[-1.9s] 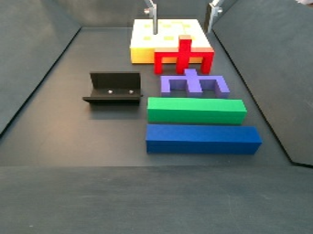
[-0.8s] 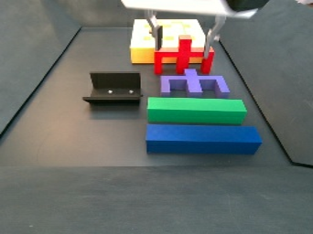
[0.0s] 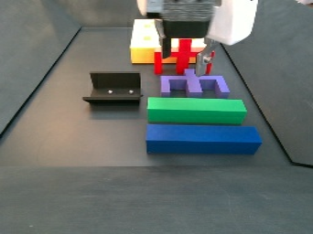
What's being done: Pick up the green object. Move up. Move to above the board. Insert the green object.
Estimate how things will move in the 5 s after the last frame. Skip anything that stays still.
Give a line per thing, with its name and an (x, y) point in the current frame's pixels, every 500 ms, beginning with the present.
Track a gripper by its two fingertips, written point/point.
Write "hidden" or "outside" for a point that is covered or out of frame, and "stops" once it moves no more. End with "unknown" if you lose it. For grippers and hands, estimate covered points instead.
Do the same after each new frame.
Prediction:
gripper: (166, 56)/(197, 72) (179, 68)/(199, 88) (182, 78)/(193, 102) (186, 88)/(192, 113) (193, 92)/(200, 117) (194, 92)/(202, 117) (198, 94)/(207, 120) (198, 98)/(206, 123) (201, 104)/(205, 115) stops

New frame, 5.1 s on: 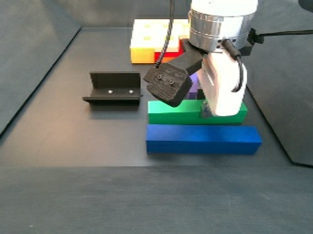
green rectangular bar: (197, 112) (201, 94) (217, 25) hidden hidden hidden hidden hidden hidden (193, 1) (192, 10)
gripper: (200, 103)/(203, 114) (203, 84)/(208, 96) (221, 8)/(229, 16) outside outside outside outside outside outside outside (182, 0)/outside

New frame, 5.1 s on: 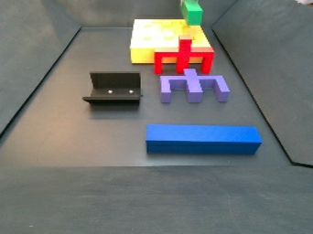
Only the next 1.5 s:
green rectangular bar: (192, 12) (189, 16) (186, 21) (183, 26)
gripper: (182, 4)/(194, 3) (177, 17)/(189, 17) (177, 21)/(188, 21) (174, 22)/(186, 21)

